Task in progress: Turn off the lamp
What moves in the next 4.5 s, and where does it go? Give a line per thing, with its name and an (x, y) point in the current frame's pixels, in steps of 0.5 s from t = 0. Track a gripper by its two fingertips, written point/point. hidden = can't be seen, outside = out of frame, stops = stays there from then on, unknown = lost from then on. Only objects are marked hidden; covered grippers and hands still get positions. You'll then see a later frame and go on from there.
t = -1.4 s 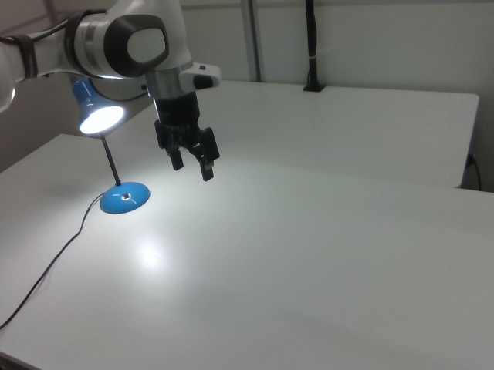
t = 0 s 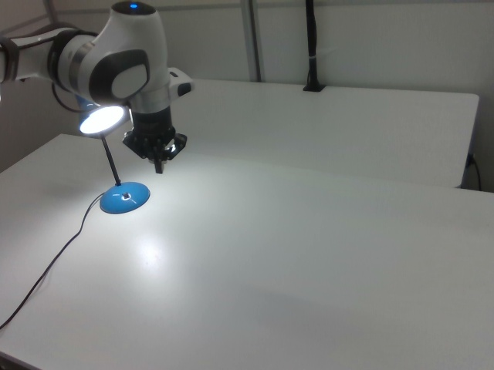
gripper: (163, 171)/(162, 171) (130, 172)/(129, 172) (125, 179)/(124, 179) (130, 189)/(130, 189) (133, 191)/(133, 191) (128, 193)/(128, 193) (127, 199)/(127, 199) (129, 201)/(129, 201) (162, 185)/(162, 185) (185, 183)/(175, 182)

